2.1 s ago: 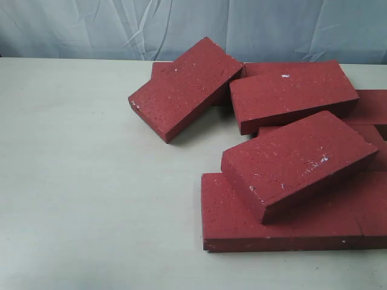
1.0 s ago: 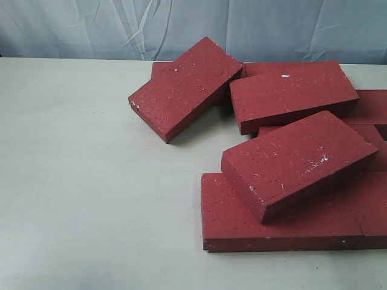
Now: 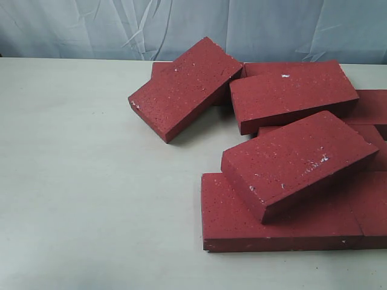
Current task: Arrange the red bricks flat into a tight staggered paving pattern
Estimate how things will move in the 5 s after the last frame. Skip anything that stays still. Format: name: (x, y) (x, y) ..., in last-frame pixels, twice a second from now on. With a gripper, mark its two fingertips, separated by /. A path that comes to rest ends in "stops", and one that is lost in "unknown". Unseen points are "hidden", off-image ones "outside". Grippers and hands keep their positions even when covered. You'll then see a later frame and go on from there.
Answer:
robot's right gripper: outside outside outside outside outside outside (364, 62)/(364, 62) (358, 72)/(358, 72) (369, 79)/(369, 79) (368, 83)/(368, 83) (362, 100)/(362, 100)

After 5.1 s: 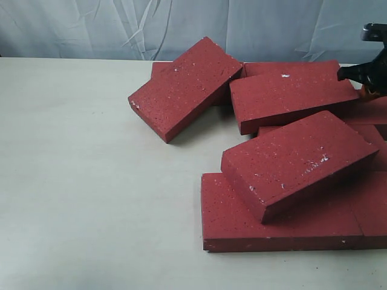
red brick: (186, 90) (156, 93) (133, 90) (128, 88) stops
red brick with white spot: (293, 96) (257, 105) (221, 114) (188, 126) stops
robot's right gripper: (360, 102)/(360, 102) (319, 100)/(319, 100) (276, 100)/(276, 100) (232, 104)/(232, 104) (220, 103)/(220, 103) (227, 86)/(227, 86) stops

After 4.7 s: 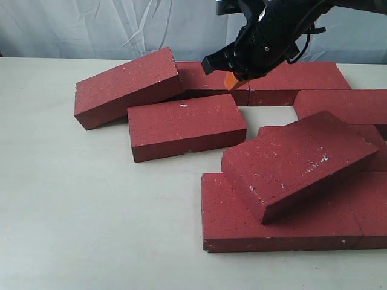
red brick: (128, 88) (128, 88) (128, 88) (128, 88) (128, 88) (128, 88) (128, 88) (106, 89) (88, 93) (79, 98) (79, 100)
red brick with white spot: (186, 127) (186, 127) (186, 127) (186, 127) (186, 127) (186, 127) (186, 127) (184, 128) (158, 133) (151, 138) (158, 138)
robot's left gripper: outside outside outside outside (15, 150)/(15, 150) (56, 143)/(56, 143) (88, 141)/(88, 141) (85, 138)/(85, 138) stops
robot's right gripper: (228, 87)/(228, 87) (228, 87)/(228, 87) (228, 87)/(228, 87) (228, 87)/(228, 87) (225, 96)/(225, 96) (215, 83)/(215, 83) (197, 64)/(197, 64) (154, 87)/(154, 87) (116, 111)/(116, 111) (117, 116)/(117, 116) (170, 120)/(170, 120)

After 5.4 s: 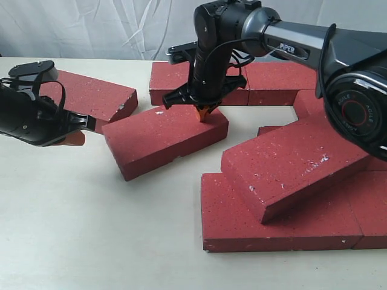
red brick with white spot: (164, 139) (182, 135) (186, 133) (192, 129) (199, 125) (200, 124) (202, 123) (204, 121) (206, 119) (212, 117) (223, 118)
robot's left gripper: (82, 139)/(83, 139) (86, 149)/(86, 149) (119, 158)/(119, 158) (135, 142)/(136, 142) (135, 110)/(135, 110) (110, 120)/(111, 120) (126, 126)/(126, 126) (142, 143)/(142, 143) (151, 122)/(151, 122) (157, 118)/(158, 118) (167, 120)/(168, 120)
robot's right gripper: (199, 119)/(199, 119) (221, 116)/(221, 116) (218, 100)/(218, 100) (226, 94)/(226, 94) (222, 99)/(222, 99) (220, 93)/(220, 93) (220, 95)/(220, 95) (212, 97)/(212, 97) stops

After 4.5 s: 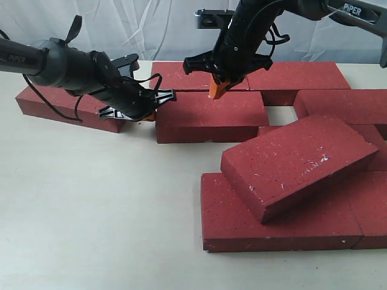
red brick with white spot: (212, 117) (223, 118) (235, 117) (241, 117) (245, 117) (250, 117) stops
robot's left gripper: (157, 118)/(158, 118) (167, 120)/(168, 120) (180, 112)/(180, 112) (186, 122)/(186, 122) (181, 127)/(182, 127) (194, 126)/(195, 126) (190, 130)/(190, 130) (166, 119)/(166, 119) (145, 137)/(146, 137) (129, 111)/(129, 111) (123, 98)/(124, 98)
robot's right gripper: (211, 96)/(211, 96) (210, 94)/(210, 94) (209, 94)/(209, 94) (209, 94)/(209, 94) (209, 94)/(209, 94) (209, 93)/(209, 93) (209, 93)/(209, 93) (213, 84)/(213, 84) (217, 102)/(217, 102) (248, 123)/(248, 123) (335, 113)/(335, 113)

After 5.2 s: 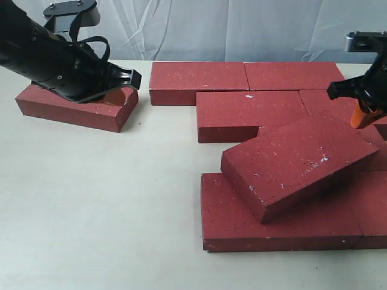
red brick with white speckles: (298, 165) (298, 165) (269, 165) (204, 162) (150, 157) (125, 160) (115, 162) stops
robot's left gripper: (123, 100)/(123, 100) (121, 100)/(121, 100) (121, 100)/(121, 100) (121, 100)/(121, 100) (121, 100)/(121, 100) (118, 97)/(118, 97) (98, 93)/(99, 93) (29, 103)/(29, 103) (38, 130)/(39, 130) (47, 148)/(48, 148) (56, 156)/(56, 156)
robot's right gripper: (354, 126)/(354, 126) (380, 137)/(380, 137) (348, 149)/(348, 149) (278, 155)/(278, 155) (224, 162)/(224, 162) (185, 170)/(185, 170) (181, 155)/(181, 155) (184, 156)/(184, 156) (166, 190)/(166, 190) (163, 197)/(163, 197) (171, 194)/(171, 194)

